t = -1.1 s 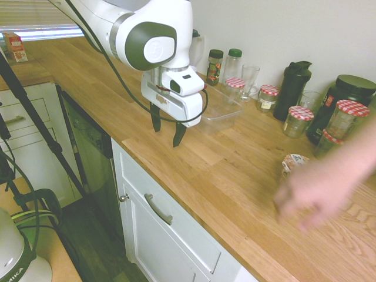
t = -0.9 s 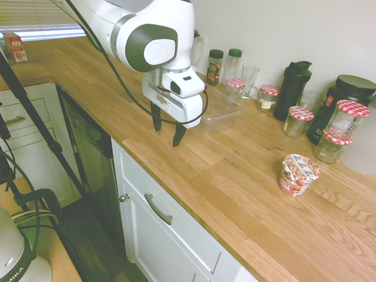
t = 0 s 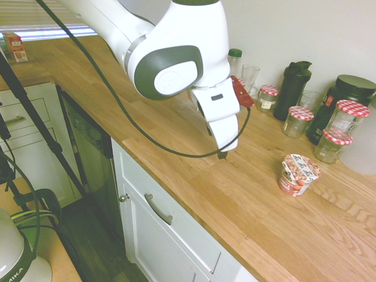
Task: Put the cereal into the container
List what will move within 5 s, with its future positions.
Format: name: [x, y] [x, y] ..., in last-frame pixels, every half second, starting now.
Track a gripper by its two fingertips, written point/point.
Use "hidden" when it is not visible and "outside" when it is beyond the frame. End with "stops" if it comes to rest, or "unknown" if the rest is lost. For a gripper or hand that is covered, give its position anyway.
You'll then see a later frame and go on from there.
cereal cup with printed lid: [298, 175] [298, 175] [300, 176] [305, 176] [311, 175] [312, 175] [312, 172] [295, 146] [265, 103] [226, 82] [218, 91]
gripper: [225, 158]/[215, 136] [260, 173]/[250, 149] [287, 183]/[277, 159] [301, 183]/[291, 160] [309, 187]/[298, 165] [312, 185]/[300, 164] [314, 181]/[302, 161] [306, 166]/[296, 152] [257, 102]/[249, 94] [227, 80]/[220, 77] [214, 81]/[206, 78]

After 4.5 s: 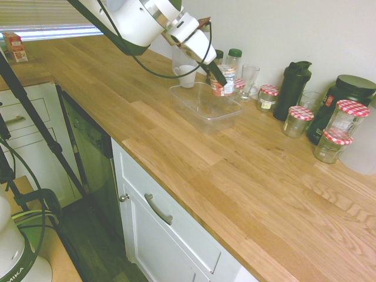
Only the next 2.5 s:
cereal cup with printed lid: [223, 80] [217, 91] [212, 102] [212, 106] [212, 109] [209, 110]
gripper: [226, 80]/[219, 76] [214, 81]/[206, 79] [213, 101]/[204, 99] [216, 109]/[205, 107] [216, 110]/[205, 107] [210, 113]/[195, 106]

